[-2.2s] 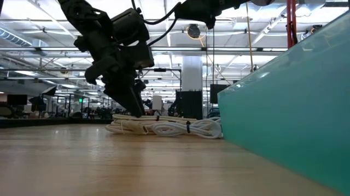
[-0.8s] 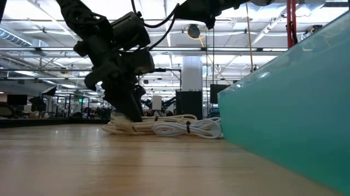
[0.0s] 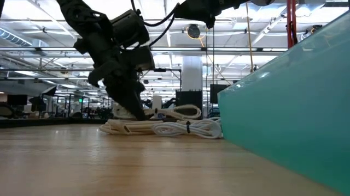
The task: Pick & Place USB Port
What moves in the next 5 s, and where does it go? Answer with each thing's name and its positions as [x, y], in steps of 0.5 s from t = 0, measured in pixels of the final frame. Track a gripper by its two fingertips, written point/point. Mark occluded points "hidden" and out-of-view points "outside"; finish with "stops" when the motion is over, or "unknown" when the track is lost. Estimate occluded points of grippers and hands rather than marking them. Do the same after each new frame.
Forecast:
thin cream cable with black tie: [156, 112] [152, 86] [145, 96] [136, 110] [129, 116] [128, 119] [127, 123] stops
robot's left gripper: [143, 117]/[143, 117] [144, 91]/[143, 91] [140, 96]/[140, 96] [129, 112]/[129, 112] [121, 121]/[121, 121] [121, 121]/[121, 121] [122, 121]/[122, 120] [128, 106]/[128, 105] [123, 109]/[122, 108] [121, 114]/[122, 114] [121, 129]/[123, 131]

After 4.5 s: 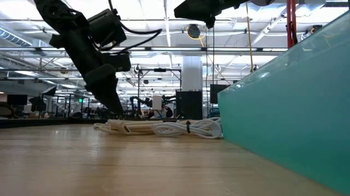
thick beige coiled cable: [133, 127] [130, 127] [123, 127] [118, 111] [117, 93] [117, 76] [114, 66] [109, 61] [110, 58] [115, 62] [116, 49]
robot's left gripper: [121, 114]/[122, 114] [121, 129]/[123, 131] [123, 132]/[124, 132] [122, 118]/[122, 118] [125, 76]/[125, 76] [130, 61]/[130, 62] [126, 57]/[126, 58] [125, 45]/[124, 47] [129, 44]/[128, 45] [130, 39]/[129, 41] [105, 0]/[106, 2]
robot's right gripper: [173, 15]/[174, 17] [173, 15]/[174, 17] [174, 16]/[174, 18] [174, 18]/[175, 20] [174, 18]/[175, 21] [167, 28]/[168, 32] [152, 30]/[154, 40] [131, 29]/[133, 51] [126, 26]/[129, 49] [127, 39]/[128, 44] [125, 30]/[127, 33]

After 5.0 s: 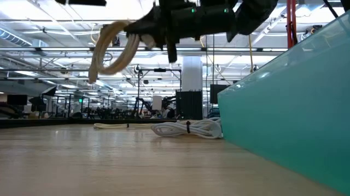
thick beige coiled cable: [116, 49] hidden hidden [155, 2] [154, 2] [150, 5] [150, 5] [151, 7] [136, 40] [131, 46] [134, 46]
robot's left gripper: [105, 0]/[106, 2] outside outside [122, 14]/[122, 7] [140, 19]/outside [140, 21]/[140, 1] [155, 26]/[157, 8] [158, 21]/[158, 19] [133, 55]/[134, 54] [121, 51]/[121, 51] [123, 47]/[124, 46]
robot's right gripper: [125, 30]/[127, 33] outside outside outside outside outside outside outside [150, 14]/[164, 15] [151, 24]/[165, 25] [151, 33]/[164, 34]

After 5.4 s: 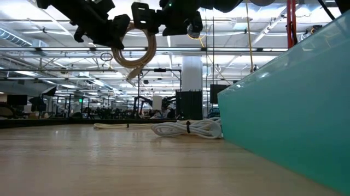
thick beige coiled cable: [134, 47] [135, 46] [135, 44] [130, 46] [131, 28] [133, 4] hidden hidden hidden hidden hidden
robot's left gripper: [123, 47]/[124, 47] [122, 46]/[122, 46] [124, 41]/[124, 41] [124, 44]/[124, 44] [123, 45]/[124, 45] [103, 6]/[103, 4] outside [91, 2]/[92, 1] stops
robot's right gripper: [150, 36]/[163, 36] [145, 28]/[159, 28] [146, 35]/[159, 35] [136, 35]/[146, 36] [138, 34]/[140, 34] outside outside outside outside outside outside

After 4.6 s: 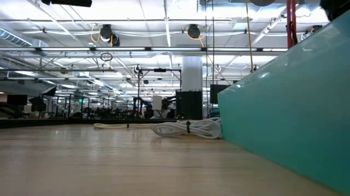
robot's left gripper: [91, 3]/[92, 2] [91, 3]/[92, 2] [91, 3]/[92, 2] [92, 4]/[93, 3] [96, 10]/[97, 9] [100, 18]/[101, 17] [101, 45]/[103, 45] [106, 71]/[108, 71] [105, 86]/[107, 86] [109, 84]/[111, 84] [110, 85]/[111, 84]
robot's right gripper: outside outside outside [235, 4]/[239, 12] outside [184, 18]/[186, 21] [195, 57]/[197, 58] [203, 96]/[205, 98] [225, 101]/[225, 104] [236, 95]/[234, 102] [246, 110]/[245, 117]

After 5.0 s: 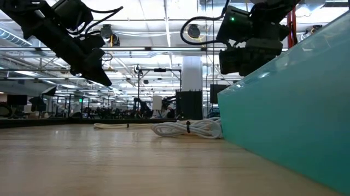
dark teal cable bundle: [221, 114] [222, 114] [223, 114] [223, 112] [219, 77] [251, 67] hidden hidden hidden hidden hidden
robot's left gripper: [110, 85]/[111, 84] [110, 84]/[112, 84] [110, 84]/[112, 84] [111, 83]/[113, 83] [112, 83]/[113, 83] [114, 88]/[116, 87] [115, 87]/[116, 86] [118, 83]/[119, 82] [122, 77]/[123, 76] [119, 81]/[121, 80] [119, 81]/[120, 80]
robot's right gripper: [246, 110]/[245, 117] [248, 121]/[247, 127] [252, 131]/[251, 133] [247, 125]/[247, 126] [205, 76]/[205, 77] [256, 74]/[257, 74] [302, 65]/[303, 65] outside outside outside outside

